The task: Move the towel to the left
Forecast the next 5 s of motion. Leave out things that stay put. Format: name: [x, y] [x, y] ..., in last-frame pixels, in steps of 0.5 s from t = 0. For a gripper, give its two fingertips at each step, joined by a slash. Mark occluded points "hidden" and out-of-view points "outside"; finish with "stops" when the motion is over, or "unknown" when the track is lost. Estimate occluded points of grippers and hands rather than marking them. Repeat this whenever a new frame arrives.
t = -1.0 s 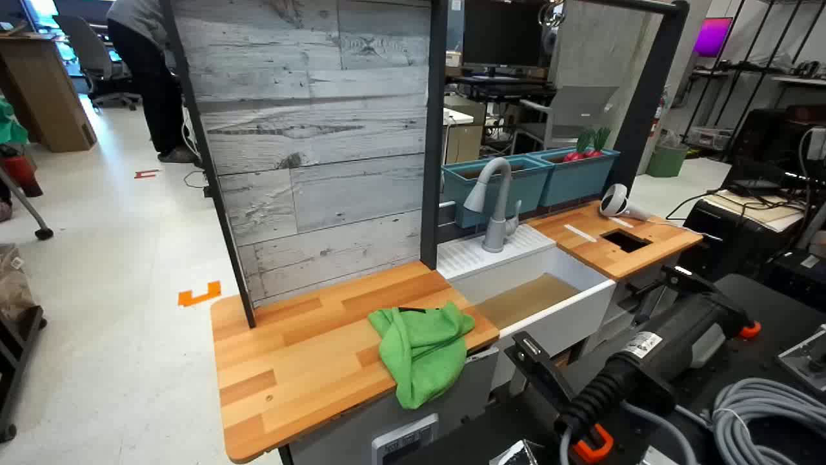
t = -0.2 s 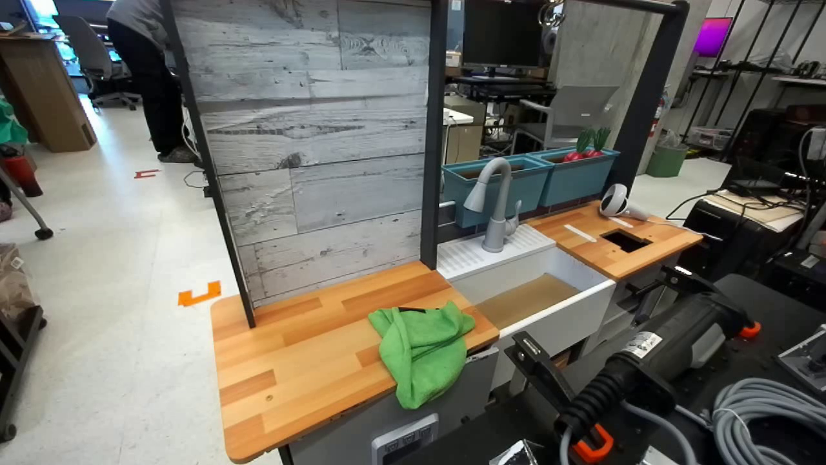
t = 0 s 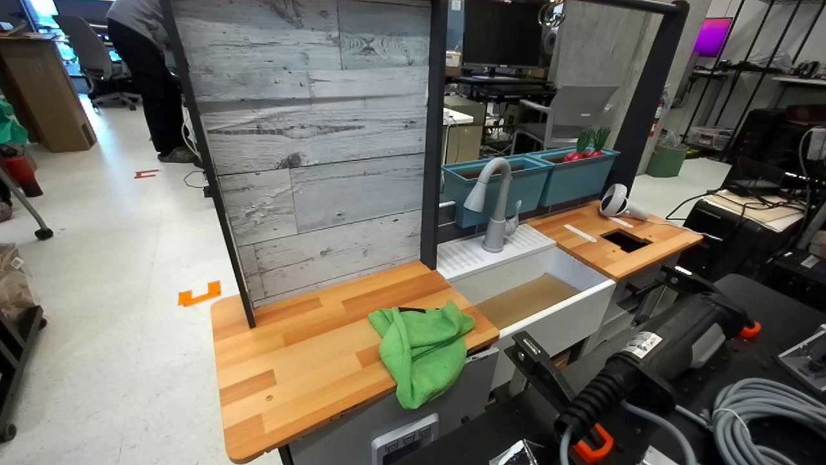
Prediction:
gripper: outside outside outside outside [618, 52]/[558, 38] [546, 122]/[490, 120] [517, 188]/[463, 192] [506, 220]/[454, 226] [505, 221]/[453, 226] [486, 253]/[435, 262] [468, 306]/[422, 326]

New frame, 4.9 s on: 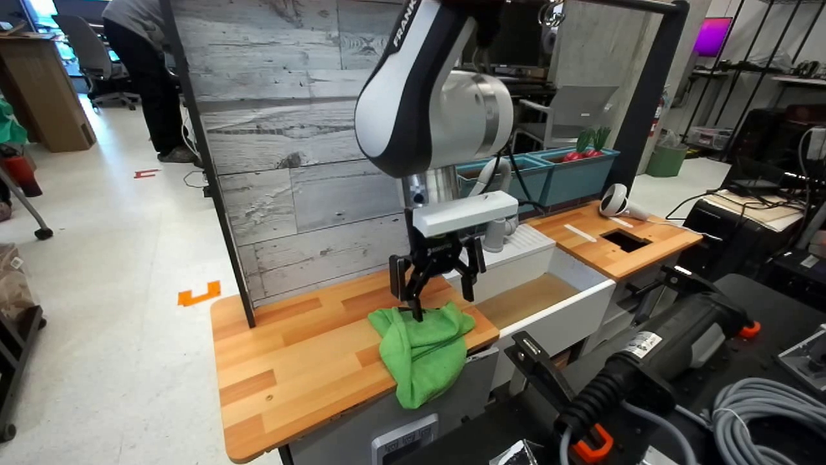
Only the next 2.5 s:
green towel: [422, 350] [421, 351] [394, 347] [354, 347] [322, 353] [316, 353]
gripper: [468, 300]/[422, 319] [461, 326]/[419, 352] [428, 324]/[388, 353] [387, 327]/[346, 361] [356, 330]/[315, 368] [352, 330]/[311, 368]

